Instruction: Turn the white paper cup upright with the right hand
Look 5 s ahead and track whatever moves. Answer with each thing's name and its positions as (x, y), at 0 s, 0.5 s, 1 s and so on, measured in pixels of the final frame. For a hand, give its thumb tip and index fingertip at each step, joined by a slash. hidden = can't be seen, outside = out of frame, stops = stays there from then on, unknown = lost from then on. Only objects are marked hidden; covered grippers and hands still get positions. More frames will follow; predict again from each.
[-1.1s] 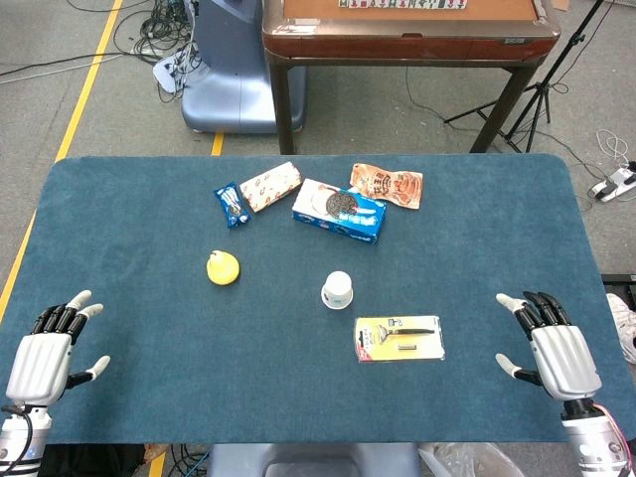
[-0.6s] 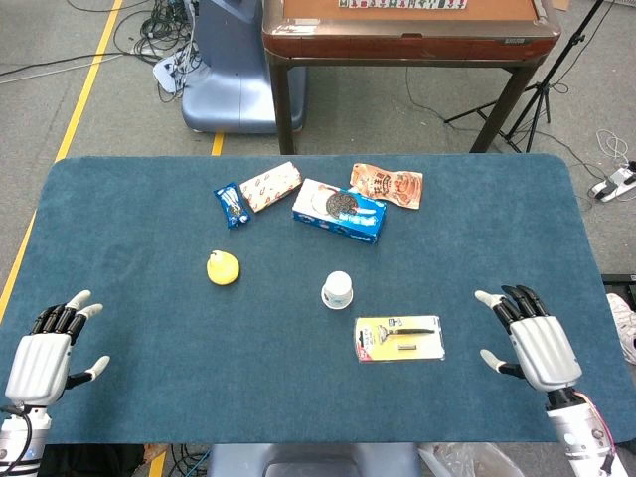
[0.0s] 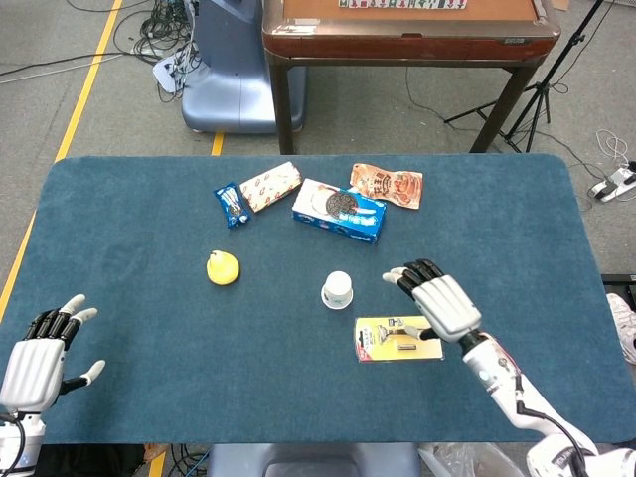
white paper cup: (337, 290) (337, 290) (337, 290) (338, 287) (339, 282) hidden (389, 261) (369, 255) stops
right robot hand: (405, 328)/(384, 276) (366, 310)/(343, 267) (350, 303)/(329, 265) (348, 298)/(328, 266) (357, 286)/(342, 259) (377, 274)/(362, 251) (388, 281)/(364, 247) (386, 283)/(359, 230) (399, 275)/(384, 228) (388, 278)/(377, 236) (382, 275)/(374, 239)

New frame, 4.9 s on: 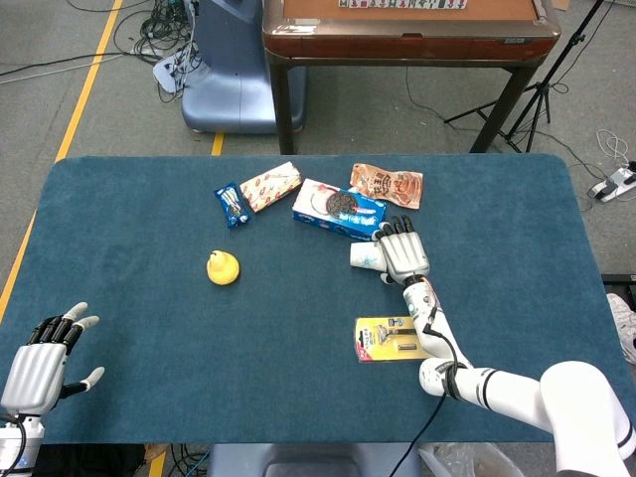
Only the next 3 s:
white paper cup: (369, 255) (371, 256) (365, 255) (386, 249) (370, 260) (371, 269) (371, 269)
right robot hand: (383, 275)/(374, 238) (382, 272)/(376, 242) (381, 270)/(366, 240) (384, 265)/(361, 245) (370, 274)/(345, 249) (371, 282)/(341, 238) (427, 293)/(413, 239)

